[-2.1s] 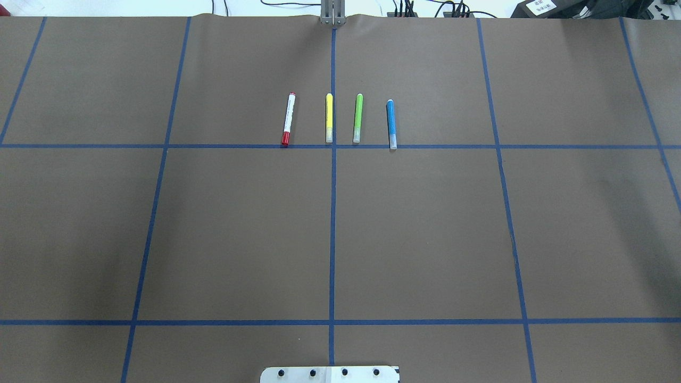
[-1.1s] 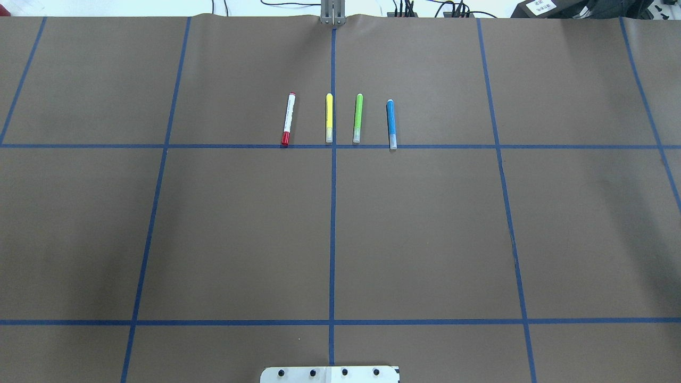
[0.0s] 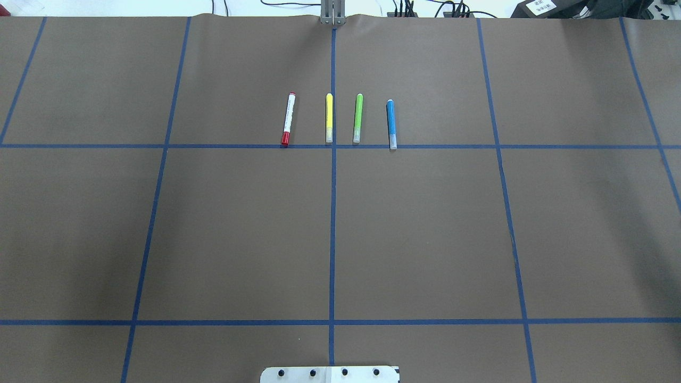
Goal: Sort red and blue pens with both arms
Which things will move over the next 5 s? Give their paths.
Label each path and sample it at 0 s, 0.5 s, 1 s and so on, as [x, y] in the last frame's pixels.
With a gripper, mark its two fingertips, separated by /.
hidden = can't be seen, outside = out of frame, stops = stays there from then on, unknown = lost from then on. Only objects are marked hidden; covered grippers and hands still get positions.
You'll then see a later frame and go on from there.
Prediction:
robot's left gripper: outside outside outside [96, 80]/[136, 89] [194, 90]/[232, 98] [250, 102]/[287, 106] [261, 110]/[295, 114] [274, 125]/[304, 129] [278, 129]/[301, 132] stops
robot's right gripper: outside outside [670, 113]/outside [607, 92]/[646, 94] [553, 68]/[594, 72] [504, 79]/[544, 82] [494, 82]/[534, 84] stops

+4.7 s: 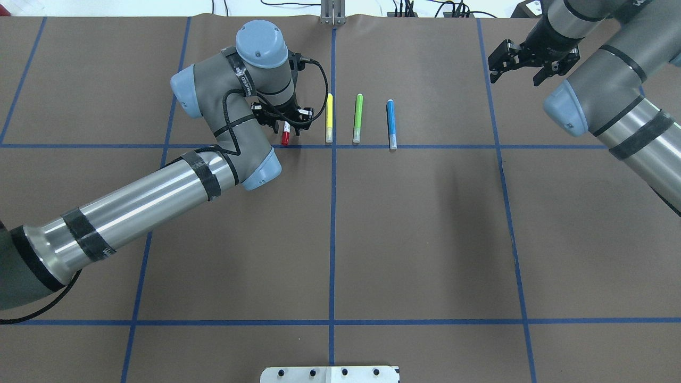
white marker with red cap: [288, 119] [288, 119] [287, 118] [279, 104] [271, 90] [250, 78] [198, 69] [182, 66] stops
robot's left gripper: [279, 132]/[298, 133] [279, 133]/[297, 135] [280, 135]/[295, 136] [287, 132]/[293, 133] [281, 111]/[288, 111] [253, 96]/[260, 95] [196, 89]/[204, 88] [177, 86]/[185, 85] stops
robot's right gripper: [493, 81]/[533, 84] [493, 82]/[533, 84] [494, 82]/[534, 84] [494, 82]/[534, 84] [493, 81]/[532, 84] [467, 85]/[506, 89] [421, 91]/[460, 92] [393, 108]/[431, 108] [380, 124]/[415, 123] [381, 132]/[412, 130] [386, 134]/[404, 133]

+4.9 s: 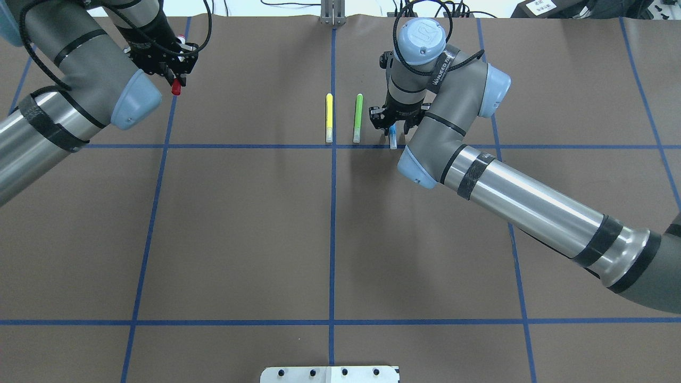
white marker with red cap: [179, 66] [179, 66] [179, 66] [179, 66] [179, 67] [179, 67] [165, 69] [124, 59] [78, 47] hidden hidden
blue pen: [392, 124] [392, 124] [392, 124] [392, 124] [392, 124] [392, 118] [422, 105] [511, 102] [574, 104] hidden hidden
robot's left gripper: [176, 86]/[184, 85] [176, 86]/[184, 85] [177, 86]/[184, 86] [177, 86]/[185, 86] [176, 87]/[184, 87] [176, 87]/[184, 86] [164, 90]/[172, 89] [117, 79]/[125, 80] [23, 68]/[32, 71] outside outside
robot's right gripper: [387, 134]/[405, 133] [385, 135]/[403, 134] [383, 135]/[401, 134] [384, 137]/[401, 135] [386, 138]/[399, 136] [388, 131]/[394, 130] [415, 112]/[422, 111] [515, 113]/[523, 111] [627, 118]/[635, 114] outside outside

